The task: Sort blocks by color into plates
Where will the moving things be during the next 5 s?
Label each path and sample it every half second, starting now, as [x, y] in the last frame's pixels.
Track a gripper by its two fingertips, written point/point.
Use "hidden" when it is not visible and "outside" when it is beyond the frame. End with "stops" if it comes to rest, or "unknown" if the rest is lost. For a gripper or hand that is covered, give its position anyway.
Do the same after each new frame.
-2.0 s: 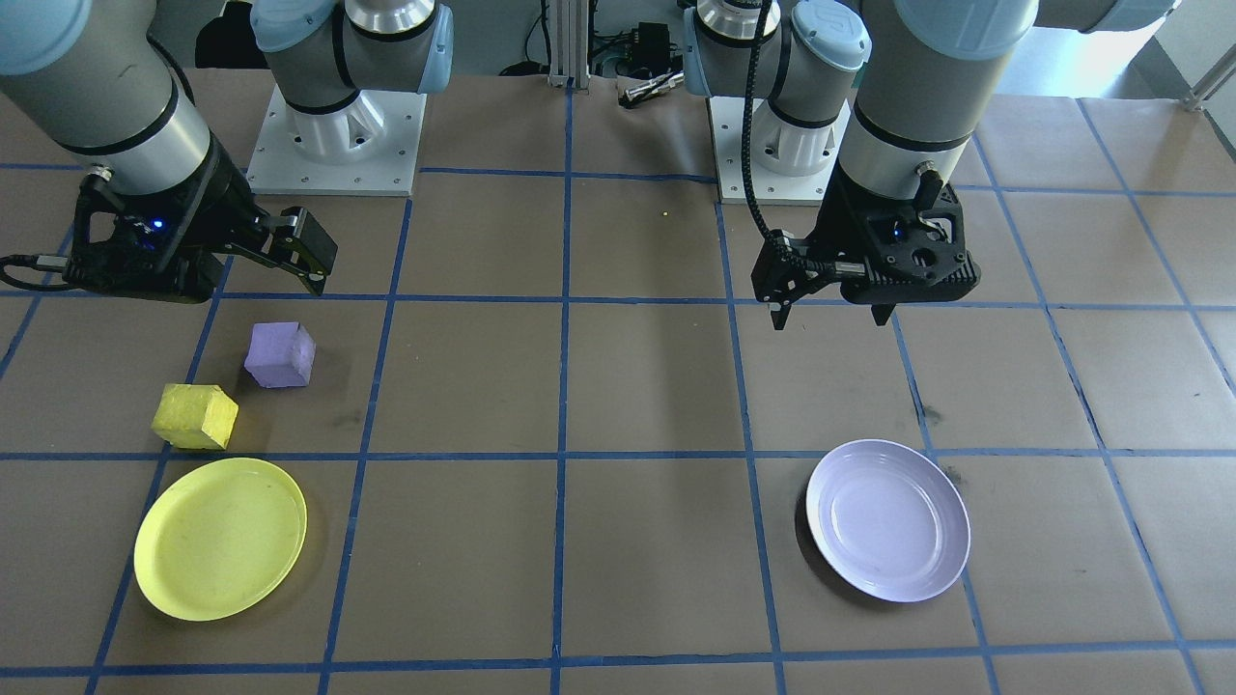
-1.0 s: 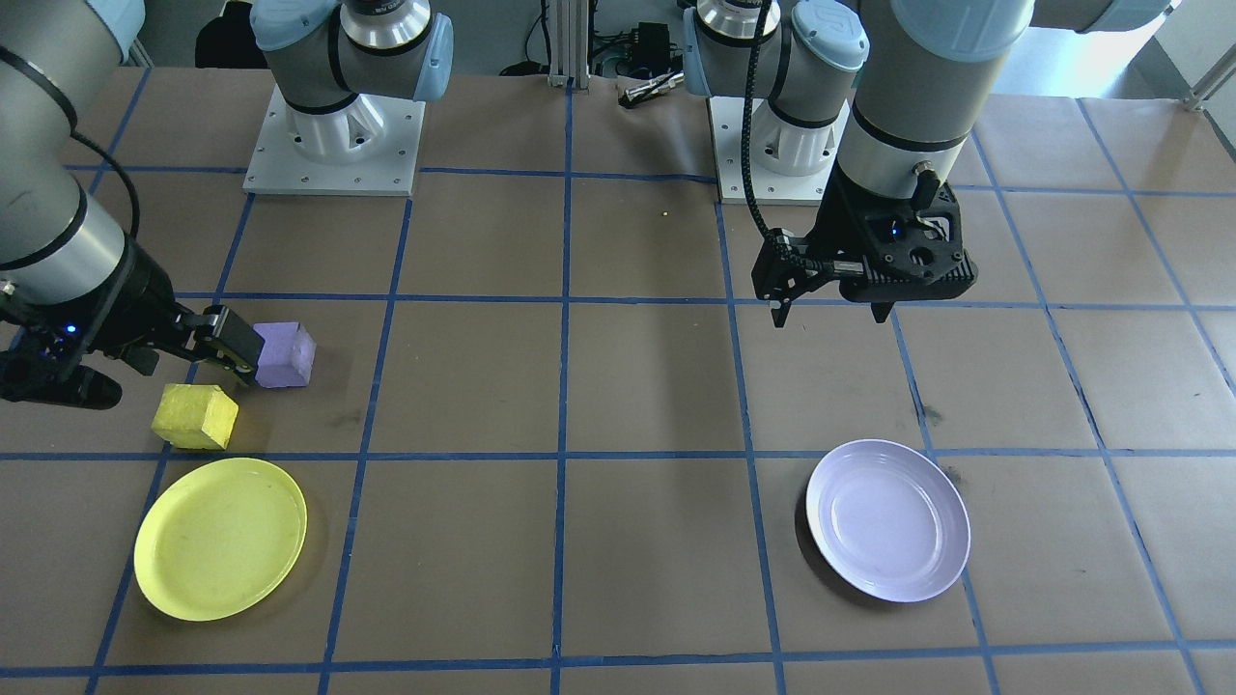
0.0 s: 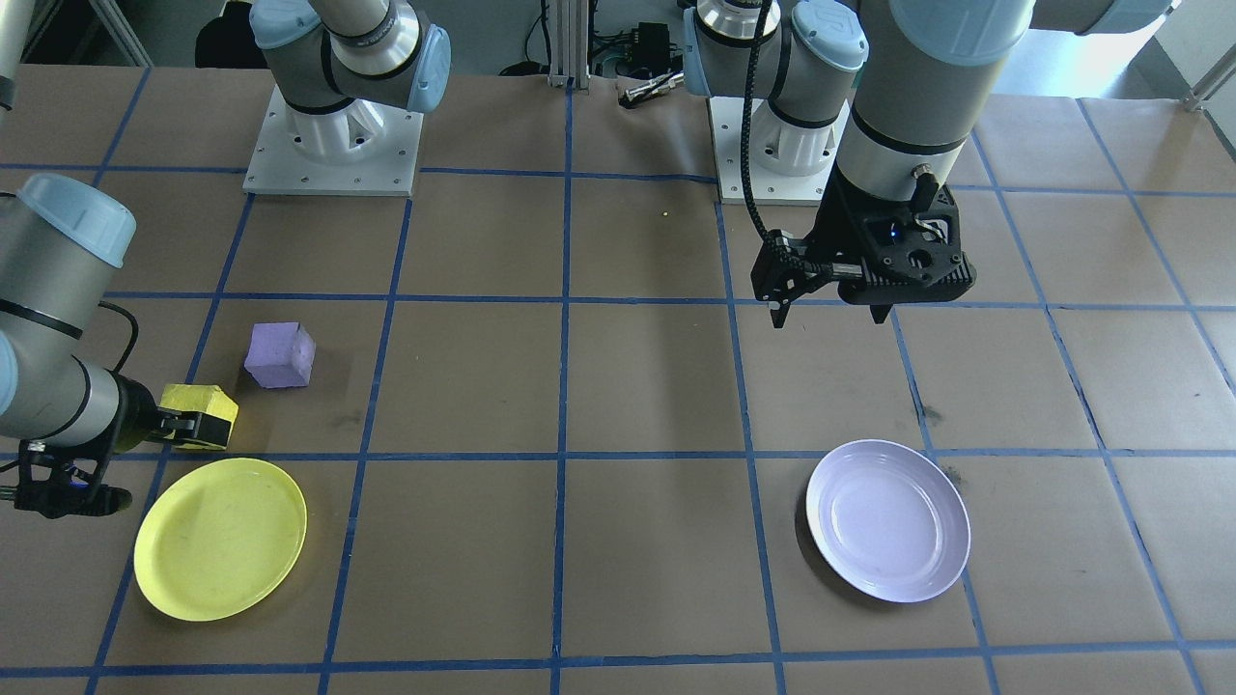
yellow block: [195, 415] [195, 415] [192, 439] [190, 462] [188, 487] [206, 521] [209, 534] [210, 543] stops
purple block: [280, 353] [280, 353] [280, 353] [280, 353] [280, 353] [280, 353] [280, 353] [280, 353] [282, 354] [285, 355] [309, 354]
left gripper: [224, 434]/[220, 404] [232, 417]/[228, 396] [223, 437]/[221, 416] [215, 456]/[215, 437] [208, 477]/[210, 457] [232, 507]/[229, 487] [263, 449]/[262, 429] [296, 374]/[299, 354] [311, 344]/[313, 324] [314, 342]/[314, 323] [335, 339]/[335, 320]

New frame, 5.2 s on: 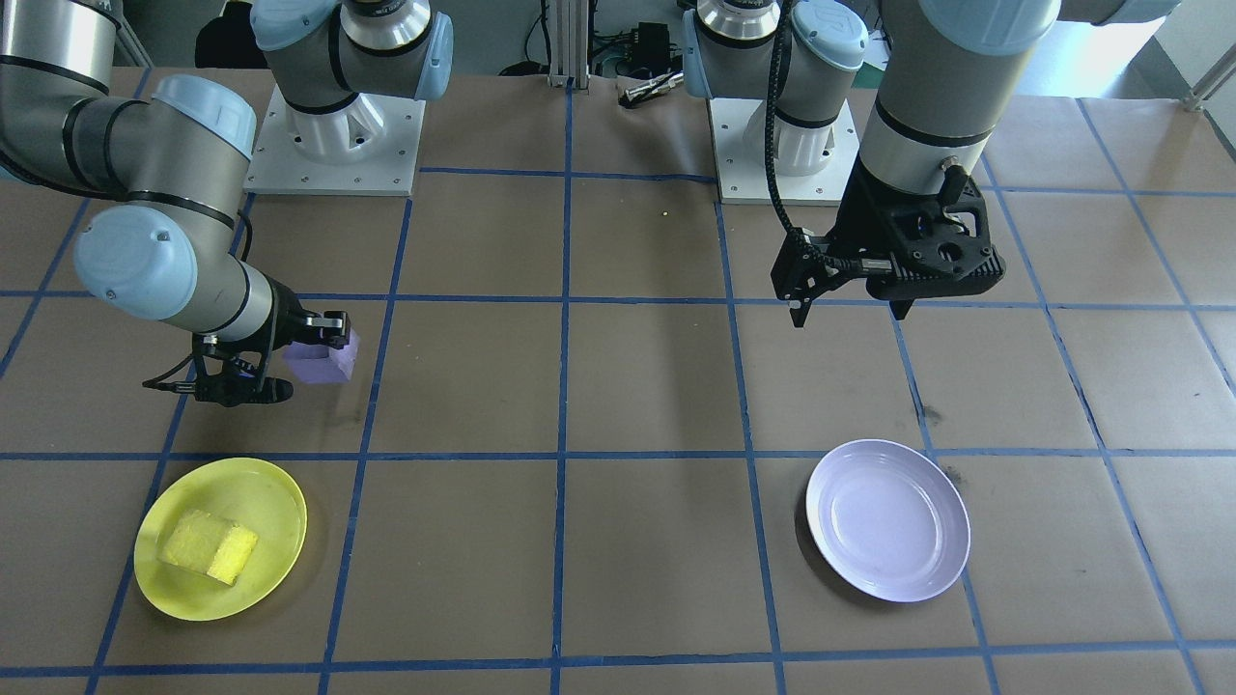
purple block: [321, 353] [488, 364] [585, 377] [617, 392] [649, 407] [662, 413] [662, 413] [662, 413] [662, 413] [672, 408] [688, 400]
left gripper: [346, 338]/[346, 319] [514, 343]/[514, 320] [579, 351]/[582, 325] [548, 362]/[556, 334] [517, 374]/[531, 344] [436, 331]/[453, 298] [357, 272]/[374, 237] [357, 262]/[374, 225] [357, 251]/[373, 213] stops
right gripper: [798, 326]/[902, 319] [798, 328]/[902, 320] [787, 331]/[889, 326] [768, 337]/[863, 337] [748, 343]/[838, 348] [695, 363]/[769, 375] [642, 389]/[700, 404] [640, 403]/[692, 418] [638, 418]/[685, 431] [647, 418]/[692, 431] [663, 410]/[708, 422]

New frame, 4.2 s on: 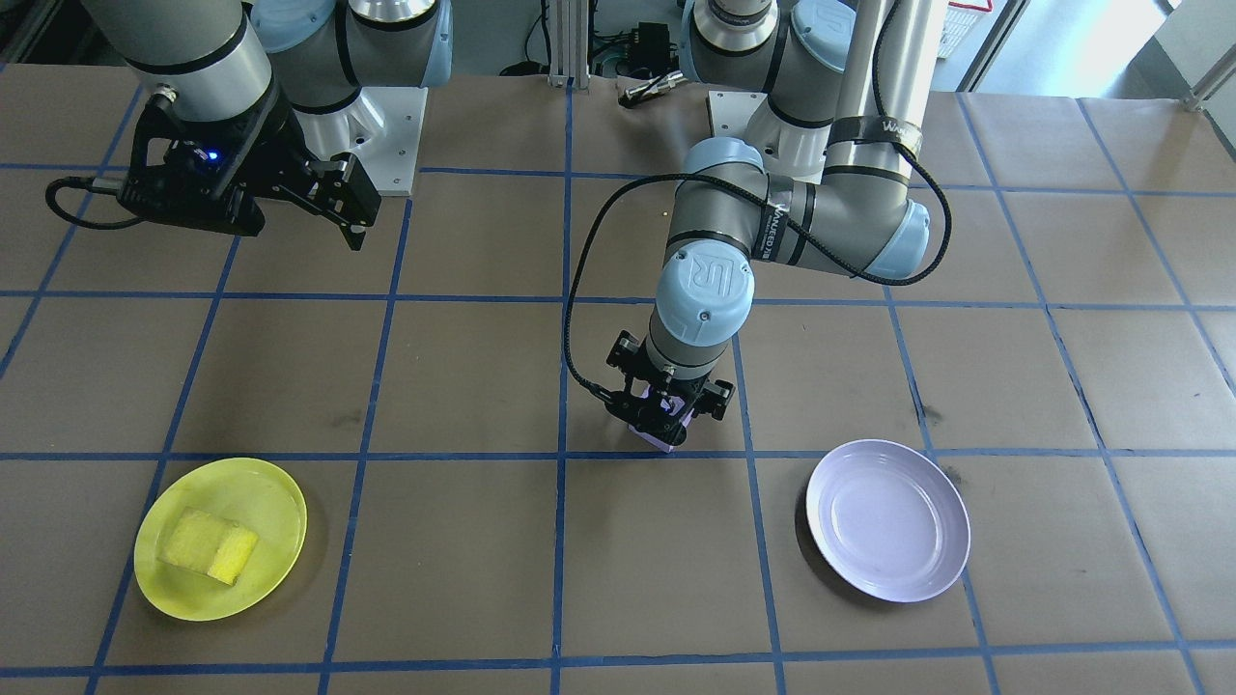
purple block: [662, 413] [678, 405] [694, 397] [740, 405] [860, 448] [877, 481] [870, 513] [865, 533] stops
right gripper: [637, 423]/[682, 436] [653, 415]/[698, 428] [669, 407]/[715, 419] [715, 410]/[764, 422] [834, 439]/[892, 450] [859, 454]/[923, 470] [863, 467]/[933, 488] [856, 454]/[932, 476] [830, 395]/[915, 408] [804, 336]/[897, 340] [788, 301]/[886, 299]

